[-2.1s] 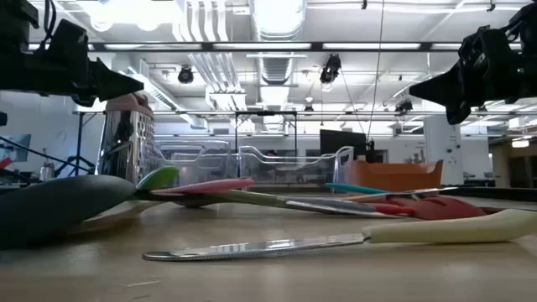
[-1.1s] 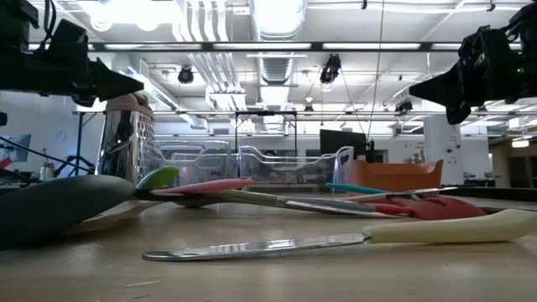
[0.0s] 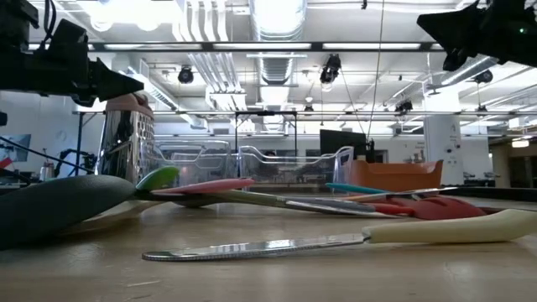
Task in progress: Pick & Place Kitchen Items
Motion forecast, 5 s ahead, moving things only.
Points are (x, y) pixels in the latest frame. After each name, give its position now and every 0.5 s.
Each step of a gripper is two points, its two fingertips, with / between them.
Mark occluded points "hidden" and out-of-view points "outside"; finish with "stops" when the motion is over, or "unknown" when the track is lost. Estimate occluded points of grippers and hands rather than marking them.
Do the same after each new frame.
robot's right gripper: (413, 22)/(413, 22) (381, 53)/(381, 54) (334, 84)/(334, 84) (302, 91)/(302, 91) (340, 66)/(340, 66) (356, 61)/(354, 66) (359, 105)/(353, 109) (377, 149)/(368, 148) (376, 180)/(368, 178) (380, 204)/(373, 200) (375, 206)/(372, 204)

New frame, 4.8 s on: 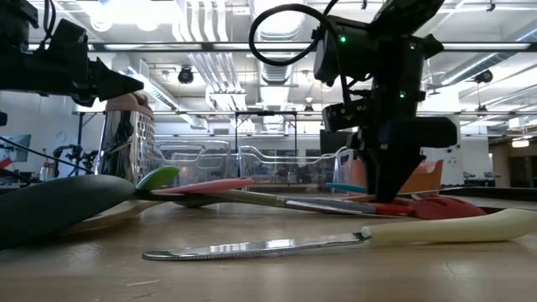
pink-handled knife: (396, 195) (397, 195) (387, 178) (375, 142) (377, 104) (390, 126) (388, 148) (392, 165) (402, 170) (410, 170) (411, 170)
robot's right gripper: (380, 209)/(374, 205) (368, 203)/(367, 202) (363, 189)/(363, 189) (371, 132)/(370, 131) (382, 107)/(381, 107) (393, 129)/(393, 129) (391, 152)/(391, 152) (391, 174)/(391, 174) (384, 183)/(384, 182) (384, 179)/(385, 177) (379, 135)/(382, 135)

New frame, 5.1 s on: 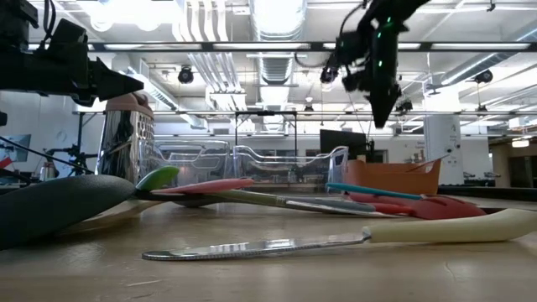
robot's right gripper: (379, 125)/(380, 125) (391, 75)/(392, 77) (404, 61)/(405, 65) (452, 74)/(456, 79) (430, 120)/(431, 122) (417, 153)/(419, 153) (403, 166)/(406, 165) (402, 176)/(405, 175) (399, 183)/(402, 183) (402, 194)/(404, 194) (407, 201)/(409, 202)

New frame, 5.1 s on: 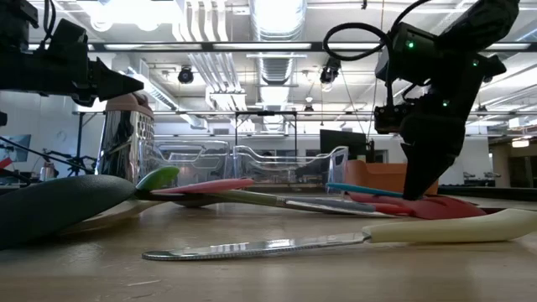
teal knife: (394, 195) (401, 195) (411, 187) (394, 147) (343, 97) (311, 117) (288, 138) (289, 154) (290, 167) (292, 173) (293, 181)
robot's right gripper: (406, 203)/(408, 203) (405, 216)/(406, 215) (419, 201)/(419, 201) (394, 149)/(394, 149) (341, 94)/(341, 94) (311, 124)/(311, 124) (291, 143)/(291, 143) (289, 155)/(289, 155) (290, 169)/(289, 169) (293, 177)/(293, 177) (293, 187)/(293, 187)

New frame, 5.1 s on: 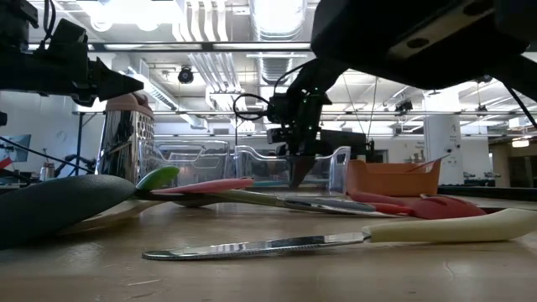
robot's right gripper: (294, 188)/(294, 188) (288, 182)/(285, 181) (286, 167)/(284, 165) (286, 135)/(285, 135) (297, 113)/(297, 113) (304, 66)/(304, 66) outside outside outside (460, 55)/(460, 56) (491, 119)/(492, 121)

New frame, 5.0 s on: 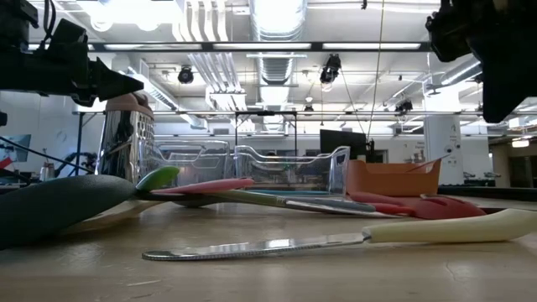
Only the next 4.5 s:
metal utensil with dark red handle: (493, 210) (493, 210) (493, 210) (493, 209) (491, 207) (489, 204) (487, 203) stops
robot's left gripper: (143, 93)/(144, 93) (143, 93)/(144, 93) (143, 93)/(144, 93) (143, 93)/(144, 93) (143, 93)/(144, 93) (143, 93)/(144, 93) (143, 93)/(144, 93) (144, 84)/(144, 83) (145, 80)/(145, 76) (148, 92)/(144, 77)
robot's right gripper: (491, 119)/(492, 121) (522, 166)/(532, 174) outside (533, 242)/outside (535, 238)/outside (523, 218)/(524, 218) (521, 210)/(522, 210) stops

